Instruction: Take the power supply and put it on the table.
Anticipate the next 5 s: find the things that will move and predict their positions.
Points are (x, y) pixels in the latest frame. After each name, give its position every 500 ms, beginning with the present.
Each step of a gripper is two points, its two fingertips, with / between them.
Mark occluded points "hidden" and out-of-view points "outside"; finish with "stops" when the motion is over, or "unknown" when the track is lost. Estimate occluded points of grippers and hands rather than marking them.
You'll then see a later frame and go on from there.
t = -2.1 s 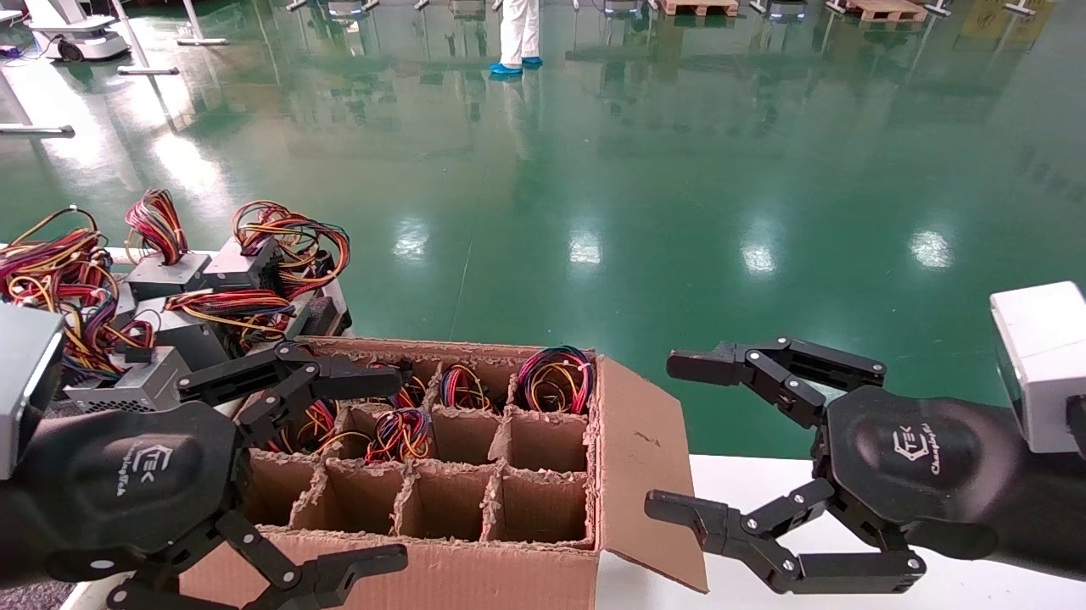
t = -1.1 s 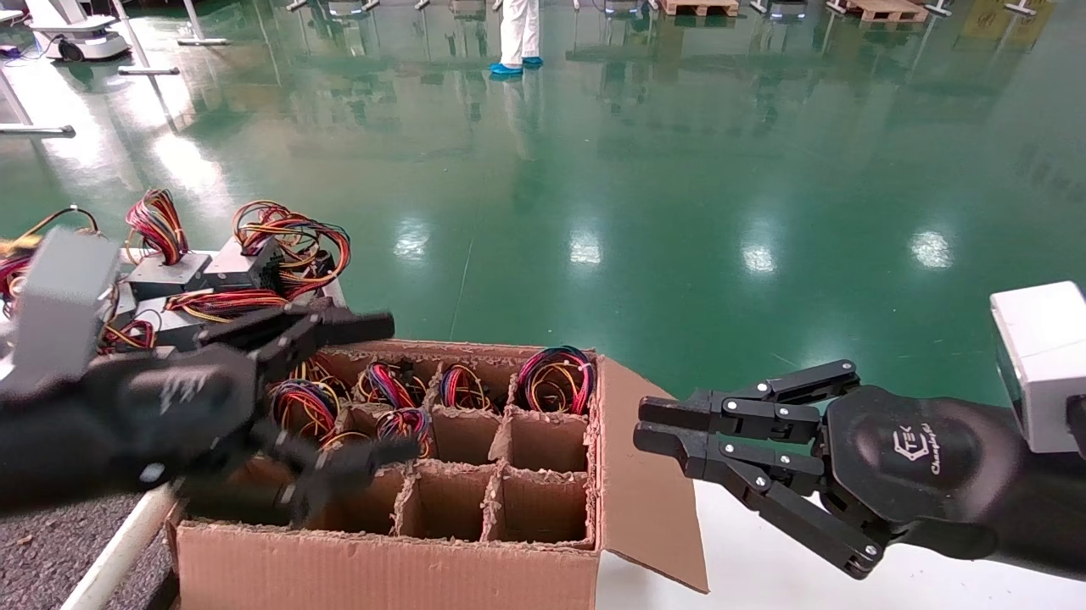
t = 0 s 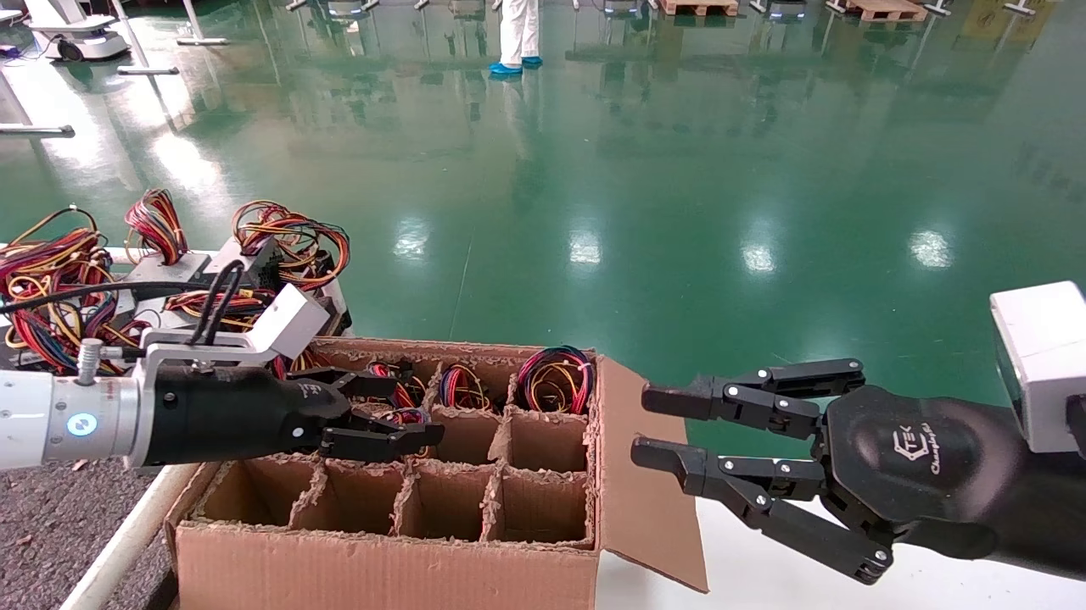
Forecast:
grey power supply with coloured cables: (389, 464) (389, 464) (389, 464) (389, 464) (389, 447) (380, 352) (361, 220) (216, 124) (56, 119) hidden hidden
left gripper: (395, 386)/(441, 434) (395, 410)/(441, 451) (419, 421)/(435, 441) (427, 423)/(431, 434) (418, 390)/(421, 401) (386, 229)/(388, 239) (363, 115)/(365, 125) outside outside outside outside
right gripper: (643, 398)/(633, 451) (661, 371)/(641, 489) (674, 360)/(653, 512) stops

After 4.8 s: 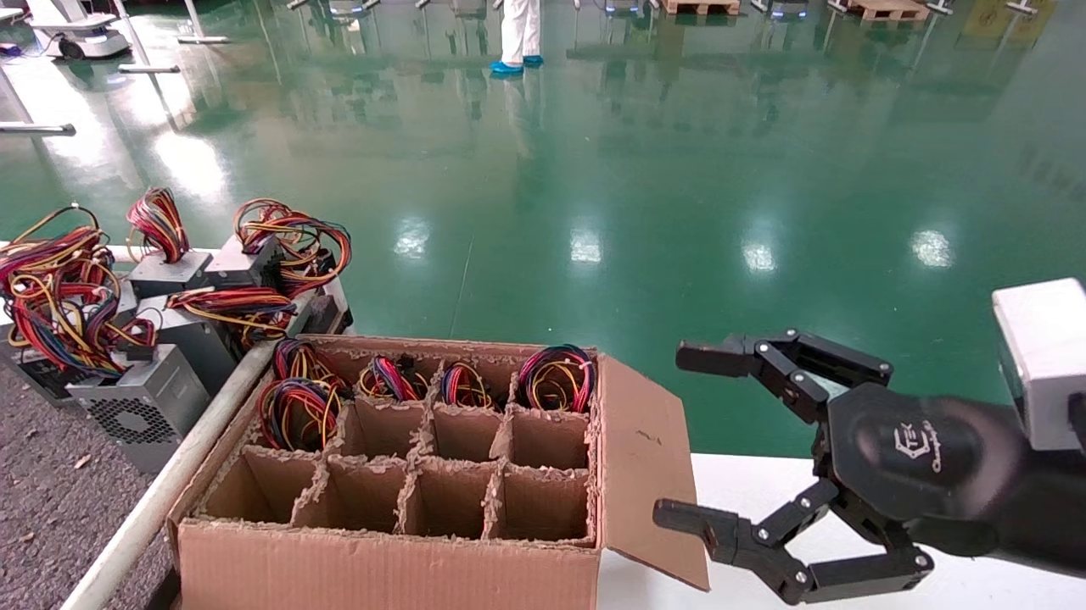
grey power supply with coloured cables: hidden hidden hidden (0, 347) (6, 368) (27, 386) (39, 386) (45, 387) stops
left gripper: outside outside outside outside outside outside (8, 249)/(3, 261) (12, 249)/(6, 262) (19, 253)/(5, 275) (27, 259)/(0, 297) (31, 86)/(0, 136)

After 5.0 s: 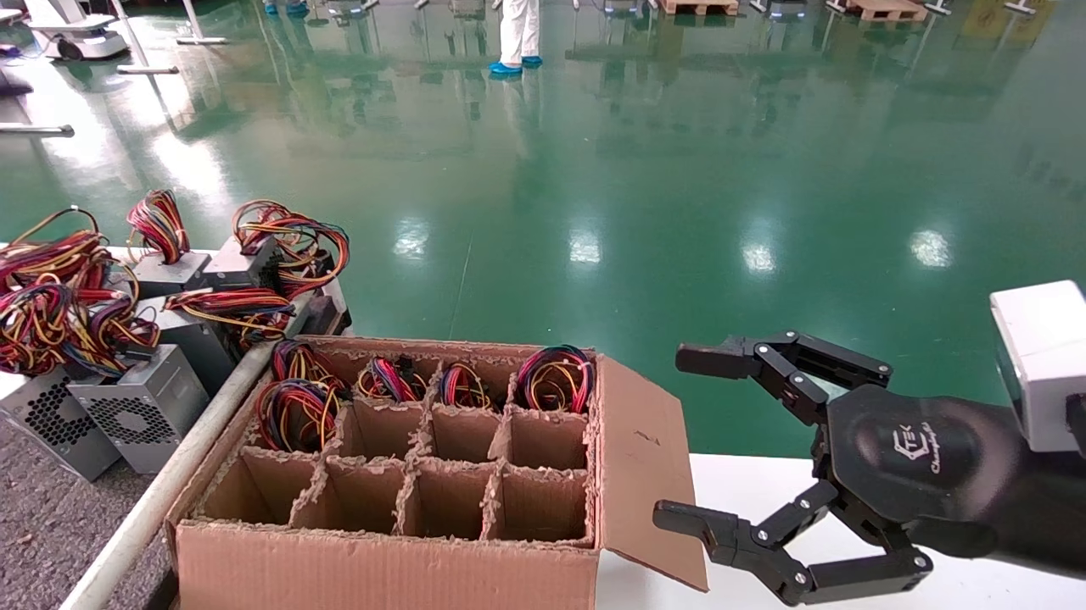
left gripper: (31, 86)/(0, 136) (92, 47)/(34, 61) (175, 119)/(165, 162) (258, 190)/(297, 263) (361, 315)/(378, 451) (411, 405)/(412, 596) (401, 388)/(407, 566) (399, 386)/(406, 562) stops

